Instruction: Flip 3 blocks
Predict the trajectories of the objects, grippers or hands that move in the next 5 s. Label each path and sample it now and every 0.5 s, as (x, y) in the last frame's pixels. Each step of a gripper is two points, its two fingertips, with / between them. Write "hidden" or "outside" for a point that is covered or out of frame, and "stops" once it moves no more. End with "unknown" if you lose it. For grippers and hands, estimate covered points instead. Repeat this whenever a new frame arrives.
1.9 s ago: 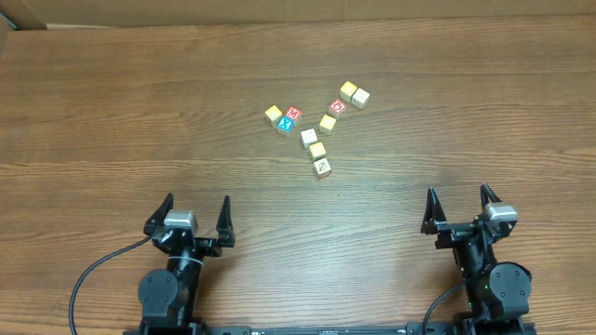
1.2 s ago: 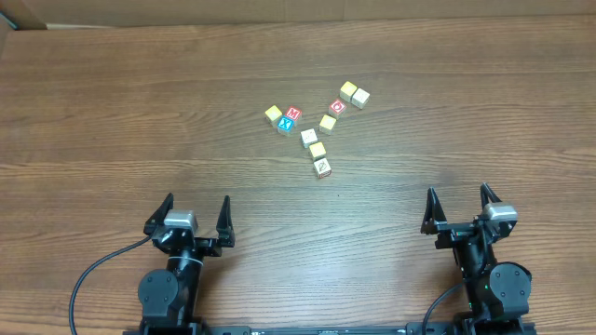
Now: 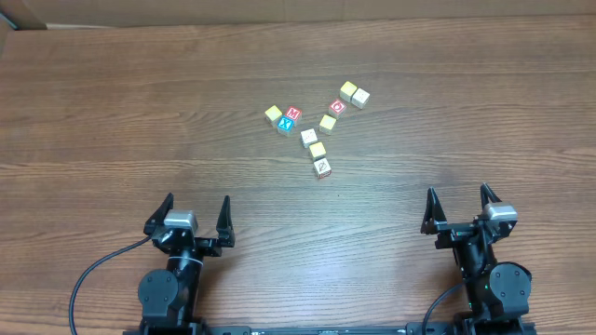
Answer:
robot's left gripper: (174, 196)/(223, 198) (174, 196)/(223, 198) (174, 196)/(223, 198) (174, 196)/(223, 198) (174, 196)/(223, 198) (174, 196)/(223, 198) (174, 196)/(223, 198) (174, 196)/(223, 198) (174, 196)/(223, 198) (177, 196)/(226, 199) (185, 198)/(233, 205)
robot's right gripper: (431, 190)/(480, 186) (431, 190)/(480, 186) (431, 190)/(480, 186) (431, 190)/(480, 186) (431, 190)/(480, 186) (431, 190)/(480, 186) (431, 190)/(480, 186) (431, 190)/(480, 186) (431, 190)/(480, 186) (425, 192)/(473, 185) (416, 199)/(461, 189)

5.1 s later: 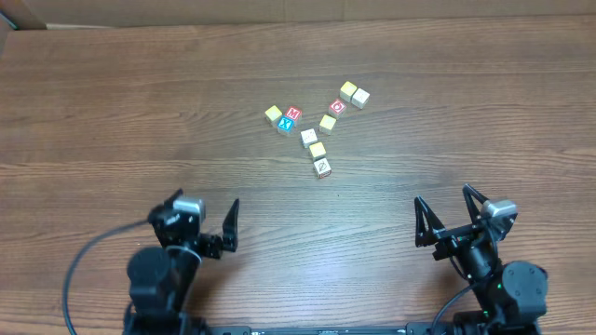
robot's left gripper: (184, 190)/(233, 199) (215, 155)/(257, 165) (232, 167)/(268, 163) (244, 194)/(269, 186) (279, 180)/(303, 174) (301, 159)/(330, 149) (314, 168)/(336, 163) (316, 169)/(328, 167) (319, 168)/(323, 167) (314, 168)/(324, 166) (314, 167)/(322, 165)
robot's right gripper: (416, 199)/(461, 187) (396, 184)/(432, 187) (385, 207)/(422, 227) (386, 211)/(424, 229) (394, 215)/(434, 233) (410, 224)/(455, 242) (411, 236)/(457, 253) (412, 244)/(458, 262) stops

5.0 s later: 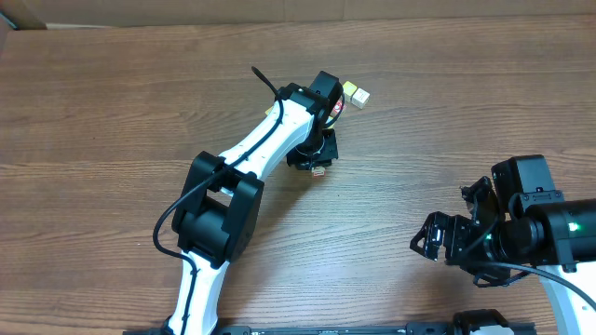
white block with red side: (319, 167) (317, 169) (311, 173) (310, 174) (310, 174) (310, 175) (310, 180) (313, 218) hidden hidden hidden
robot's left gripper: (314, 167)/(322, 165) (316, 167)/(318, 167) (313, 173)/(314, 172) (303, 169)/(327, 170) (299, 176)/(321, 179) (309, 176)/(314, 176) (307, 176)/(312, 177) (319, 224)/(324, 225) (304, 248)/(309, 248) (298, 254)/(314, 254) (294, 241)/(315, 241)

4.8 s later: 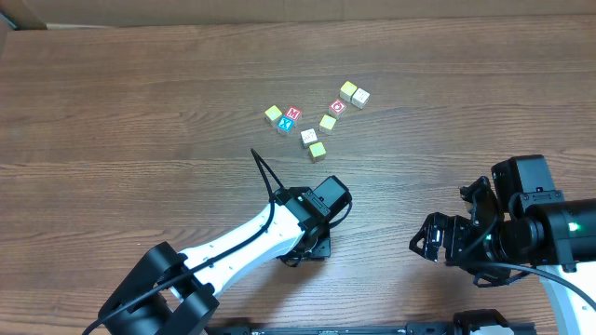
yellow block: (318, 152) (318, 152) (318, 152) (318, 152) (319, 152) (316, 152) (312, 153) (308, 154) (308, 153) (307, 152) (304, 148)
robot's left gripper: (299, 252)/(313, 252) (299, 188)/(333, 189) (305, 156)/(338, 155) (315, 153)/(337, 146) (315, 154)/(328, 149) (310, 156)/(321, 152) (305, 158)/(318, 153) (301, 156)/(315, 152) (303, 153)/(313, 151) (306, 153)/(311, 152) (303, 144)/(307, 143)

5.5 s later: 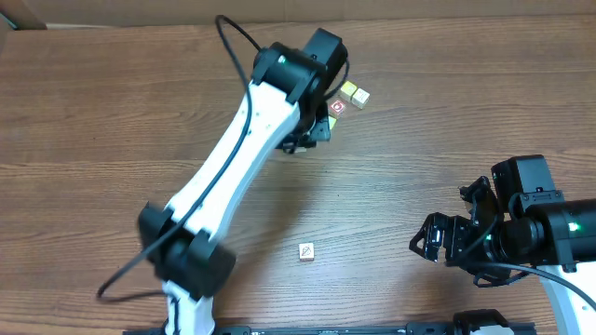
yellow block: (300, 143) hidden hidden hidden hidden hidden hidden hidden hidden (288, 253) (288, 253)
robot's left gripper: (297, 142)/(301, 142) (293, 180)/(297, 180) (276, 233)/(280, 232) (276, 268)/(279, 268) (282, 259)/(287, 259) (284, 256)/(288, 256) (283, 254)/(293, 253) (278, 256)/(294, 255) (276, 253)/(294, 252) (270, 212)/(298, 208) (299, 150)/(324, 146)

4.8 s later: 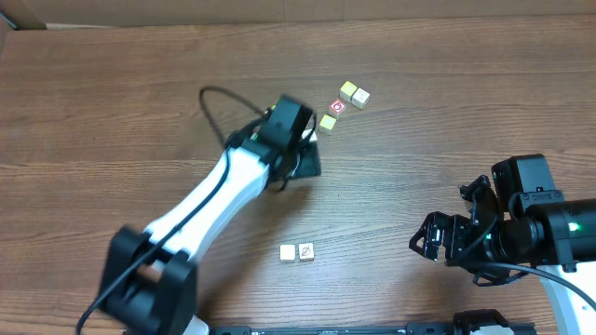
white picture block: (309, 139) hidden hidden hidden hidden hidden hidden (300, 140) (295, 143) hidden hidden
robot's left gripper: (286, 167)/(313, 163) (309, 142)/(330, 138) (292, 142)/(308, 136) (294, 141)/(303, 138) (296, 143)/(303, 142) (292, 142)/(308, 142) (298, 138)/(304, 138) (298, 140)/(302, 140) (292, 148)/(296, 148) (282, 201)/(287, 201) (251, 264)/(256, 263)

